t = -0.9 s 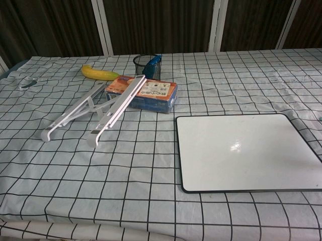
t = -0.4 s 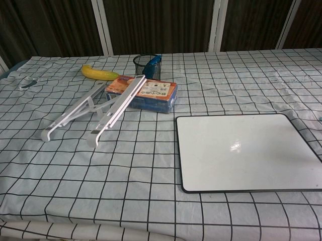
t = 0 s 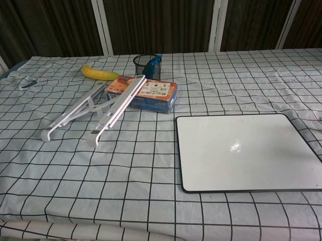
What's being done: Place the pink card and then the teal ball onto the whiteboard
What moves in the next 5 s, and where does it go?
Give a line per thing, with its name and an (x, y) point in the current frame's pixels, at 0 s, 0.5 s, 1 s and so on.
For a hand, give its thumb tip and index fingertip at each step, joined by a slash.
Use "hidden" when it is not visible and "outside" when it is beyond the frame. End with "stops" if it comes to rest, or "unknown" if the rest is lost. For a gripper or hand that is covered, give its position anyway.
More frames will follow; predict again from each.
pink patterned card: hidden hidden hidden (321, 114) (281, 119) (256, 136) (253, 140) stops
right robot hand: outside outside outside (321, 123)/(313, 107) (285, 129)/(270, 111) (270, 145)/(244, 120) (297, 134)/(274, 109) outside (321, 126)/(321, 110) (317, 122)/(316, 110) (290, 115)/(283, 103)

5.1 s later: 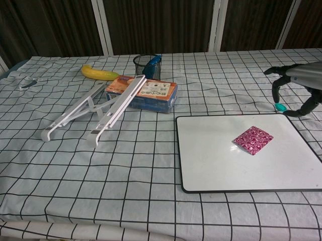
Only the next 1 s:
small round teal piece: (280, 107) (252, 129) (254, 136)
right robot hand: (284, 113)/(277, 102) (256, 135)/(247, 124) (261, 140)/(243, 124)

